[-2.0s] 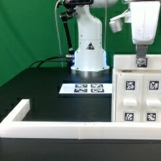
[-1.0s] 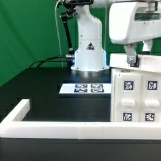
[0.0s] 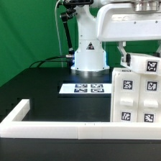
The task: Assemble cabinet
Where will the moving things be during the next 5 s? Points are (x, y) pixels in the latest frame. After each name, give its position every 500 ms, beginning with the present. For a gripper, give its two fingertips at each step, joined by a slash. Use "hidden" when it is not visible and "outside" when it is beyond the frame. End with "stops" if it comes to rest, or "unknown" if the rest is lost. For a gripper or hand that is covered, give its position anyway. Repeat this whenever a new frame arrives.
gripper: (130, 62)/(154, 61) (130, 61)/(157, 60) (132, 61)/(157, 61) (134, 62)/(152, 62) (139, 62)/(148, 63) (145, 62)/(143, 63) (148, 61)/(141, 63) (152, 56)/(145, 59) (154, 49)/(149, 50) (151, 49)/outside (146, 50)/outside

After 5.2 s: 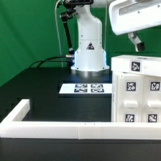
gripper: (145, 50)/outside (137, 52)/outside (138, 53)/outside (141, 55)/(160, 50) (135, 64)/(153, 58) (137, 64)/(151, 60) (134, 64)/(151, 60) (130, 63)/(154, 61) (129, 62)/(156, 60) (130, 61)/(154, 61) (131, 61)/(151, 62)

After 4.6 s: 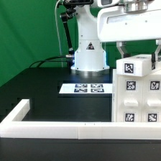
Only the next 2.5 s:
white cabinet top: (142, 65) (142, 65) (141, 65) (140, 65) (137, 65) (136, 65)
white cabinet body with doors: (141, 99) (141, 100) (141, 100) (138, 100) (135, 99) (135, 99)
gripper: (130, 61)/(154, 61) (132, 61)/(151, 62) (136, 61)/(146, 63) (139, 60)/(139, 63) (139, 59)/(133, 62) (143, 57)/(137, 61)

